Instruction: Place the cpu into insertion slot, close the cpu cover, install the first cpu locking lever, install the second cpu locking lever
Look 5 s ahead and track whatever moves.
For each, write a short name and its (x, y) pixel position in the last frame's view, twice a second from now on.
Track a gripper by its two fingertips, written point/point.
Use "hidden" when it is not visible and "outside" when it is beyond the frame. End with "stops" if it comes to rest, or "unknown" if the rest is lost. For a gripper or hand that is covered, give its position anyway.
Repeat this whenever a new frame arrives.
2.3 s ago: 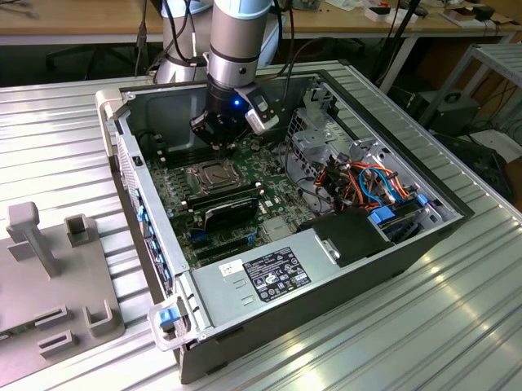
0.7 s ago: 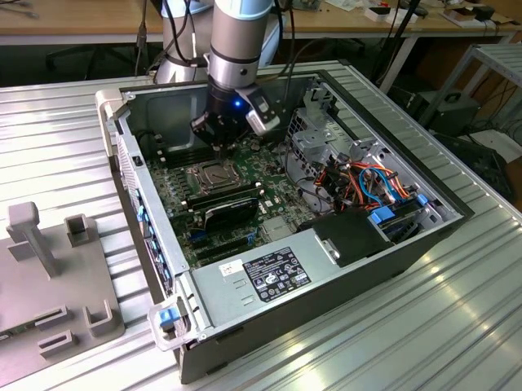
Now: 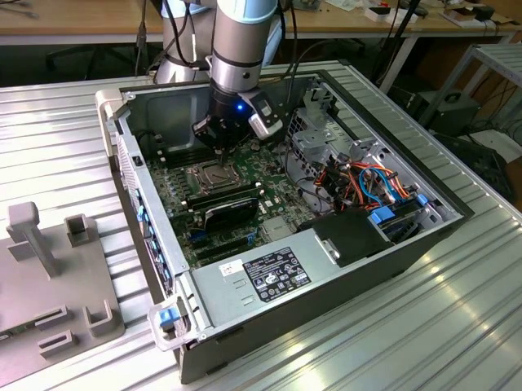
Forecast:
gripper: (224, 158)/(224, 158) (224, 158)/(224, 158) (224, 158)/(224, 158) (225, 159)/(224, 160) (226, 163)/(226, 163) (227, 163)/(227, 163) (227, 163)/(226, 163) (228, 163)/(228, 163) (231, 167)/(231, 167) (233, 168)/(233, 168) (235, 165)/(234, 165)

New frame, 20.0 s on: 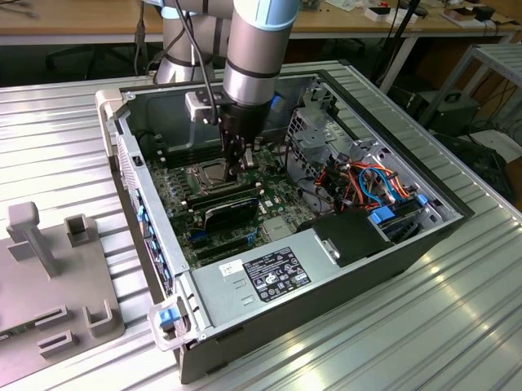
gripper: (231, 176)/(232, 177) (230, 177)/(231, 177) (228, 178)/(228, 179) (226, 181)/(227, 181) (223, 183)/(223, 183) (221, 184)/(221, 185) stops

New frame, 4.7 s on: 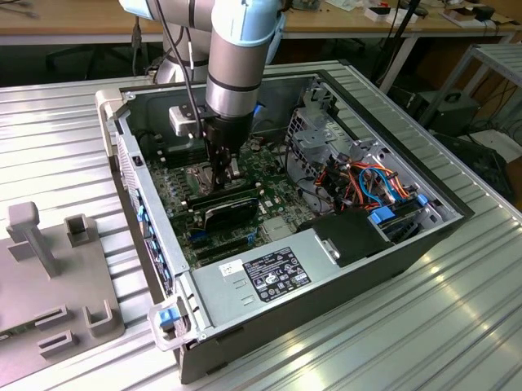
gripper: (218, 186)/(218, 186) (218, 186)/(218, 186) (218, 185)/(218, 186) (218, 181)/(218, 181) (219, 177)/(219, 177) (221, 170)/(221, 170) (223, 169)/(223, 169) (224, 171)/(224, 172) (224, 173)/(224, 173) (221, 174)/(221, 175) (219, 178)/(219, 179)

